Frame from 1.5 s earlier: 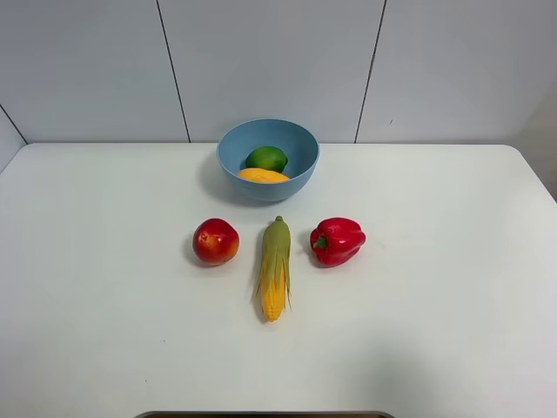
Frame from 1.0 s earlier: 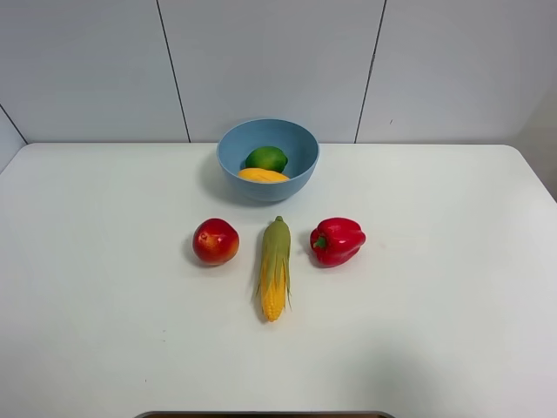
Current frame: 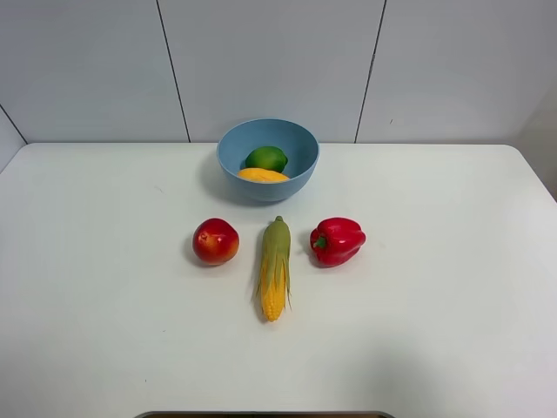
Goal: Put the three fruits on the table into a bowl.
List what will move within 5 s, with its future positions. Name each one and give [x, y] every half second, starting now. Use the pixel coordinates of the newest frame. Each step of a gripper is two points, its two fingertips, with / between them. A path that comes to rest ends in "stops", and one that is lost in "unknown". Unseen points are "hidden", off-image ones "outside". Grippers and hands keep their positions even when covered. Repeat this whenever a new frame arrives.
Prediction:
black robot gripper: outside outside [163, 173]/[99, 145] [183, 191]/[123, 162] [217, 219]/[162, 189] [226, 234]/[175, 204] [231, 247]/[182, 216] [235, 257]/[188, 226] [236, 260]/[190, 229] [237, 263]/[192, 232] [235, 262]/[195, 233]

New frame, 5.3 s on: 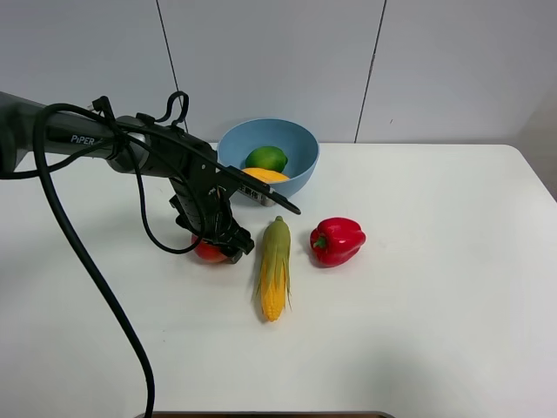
red nectarine: [213, 240] [212, 237] [208, 161] [224, 103] [238, 69] [242, 104] [245, 133] [247, 141] [245, 147] [241, 150] [239, 151]
black robot gripper: [234, 261]/[197, 233] [233, 256]/[194, 229] [236, 179]/[191, 155] [254, 122]/[208, 99] [269, 88]/[223, 66] [270, 121]/[228, 100] [271, 148]/[232, 127] [272, 154]/[234, 135] [273, 156]/[230, 135] [274, 158]/[227, 134] [269, 142]/[220, 117]

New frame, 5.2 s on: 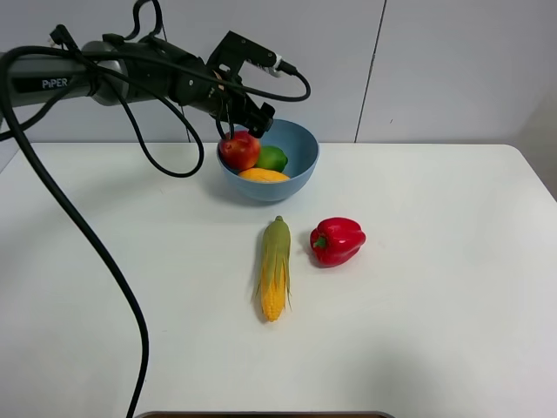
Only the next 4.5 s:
black robot gripper: [265, 130]/[215, 104] [181, 76]/[125, 52] [97, 22]/[35, 0] outside outside outside outside outside outside outside

